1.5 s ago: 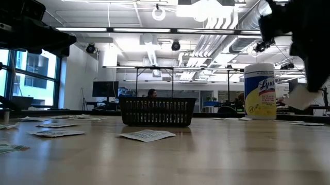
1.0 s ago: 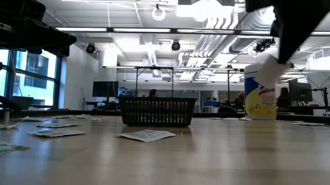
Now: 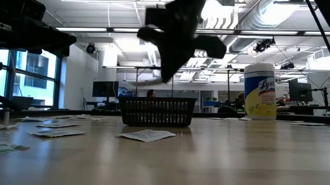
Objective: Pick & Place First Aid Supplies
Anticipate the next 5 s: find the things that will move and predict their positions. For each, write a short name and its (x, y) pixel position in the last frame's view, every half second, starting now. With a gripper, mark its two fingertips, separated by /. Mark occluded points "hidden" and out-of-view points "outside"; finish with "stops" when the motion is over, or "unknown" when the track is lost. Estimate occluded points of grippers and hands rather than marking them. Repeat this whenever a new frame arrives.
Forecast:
small white packet: (307, 124) (307, 124) (307, 124) (307, 124) (307, 124) (305, 123) (303, 122) (257, 108) (200, 89) (167, 81) hidden
robot's right gripper: (165, 83)/(165, 83) (166, 108)/(164, 106) (173, 68)/(169, 64) (261, 64)/(263, 63) (307, 107)/(315, 103) (310, 125)/(317, 123) (308, 129)/(311, 128) (299, 118)/(299, 118) (202, 79)/(202, 79) (167, 95)/(167, 95) (167, 108)/(170, 108)

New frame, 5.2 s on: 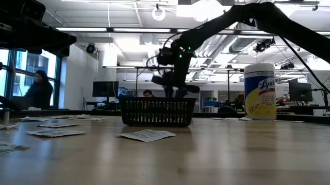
wrapped bandage: (289, 121) (289, 121) (289, 121) (289, 121) (289, 121) (283, 121) (272, 120) (243, 115) (201, 107) (159, 99) hidden
robot's right gripper: (167, 104)/(173, 106) (187, 73)/(192, 72) (234, 79)/(239, 77) (265, 106)/(274, 104) (265, 118)/(275, 118) (267, 121)/(274, 122) (262, 123)/(262, 123) (223, 87)/(224, 87) (158, 74)/(158, 74) (151, 96)/(154, 96) (163, 60)/(170, 63)

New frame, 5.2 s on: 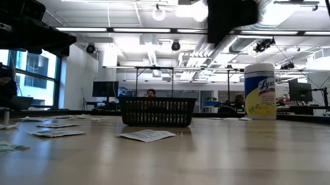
long white packet: hidden hidden hidden hidden hidden hidden hidden hidden (231, 67) (169, 69) (170, 100)
robot's right gripper: (210, 44)/(216, 49) outside outside outside outside outside outside outside (225, 32)/(226, 32) (172, 56)/(173, 56) (170, 88)/(172, 89)

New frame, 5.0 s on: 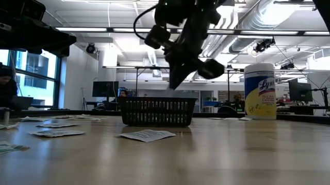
white printed sachet: (147, 135) (147, 135) (147, 135) (147, 135) (172, 141) (175, 142) (175, 142) (180, 139) (158, 58) (166, 68) hidden
robot's right gripper: (170, 88)/(172, 89) (139, 68)/(147, 77) (134, 56)/(146, 66) (133, 123)/(143, 120) (153, 108)/(162, 109) (171, 101)/(180, 101) (178, 149)/(186, 145) (194, 159)/(194, 159) (163, 60)/(163, 60) (171, 67)/(171, 67) (183, 102)/(183, 102)

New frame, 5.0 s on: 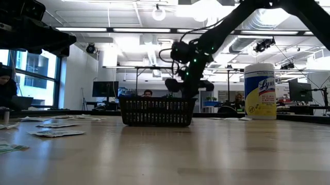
wrapped bandage: (245, 119) (245, 119) (245, 119) (245, 119) (245, 119) (245, 119) (249, 119) (233, 104) (200, 64) (163, 48) (146, 68)
robot's right gripper: (183, 102)/(183, 102) (179, 102)/(180, 102) (190, 80)/(193, 80) (224, 100)/(228, 99) (236, 116)/(241, 115) (242, 120)/(246, 120) (245, 122)/(245, 122) (232, 112)/(232, 112) (191, 56)/(191, 56) (145, 17)/(145, 17) (146, 81)/(146, 81)

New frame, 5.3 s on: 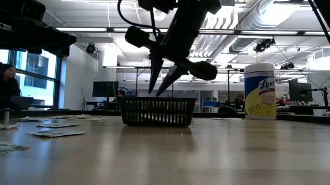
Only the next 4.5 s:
robot's right gripper: (150, 93)/(156, 95) (200, 40)/(210, 48) outside outside outside outside outside outside outside outside

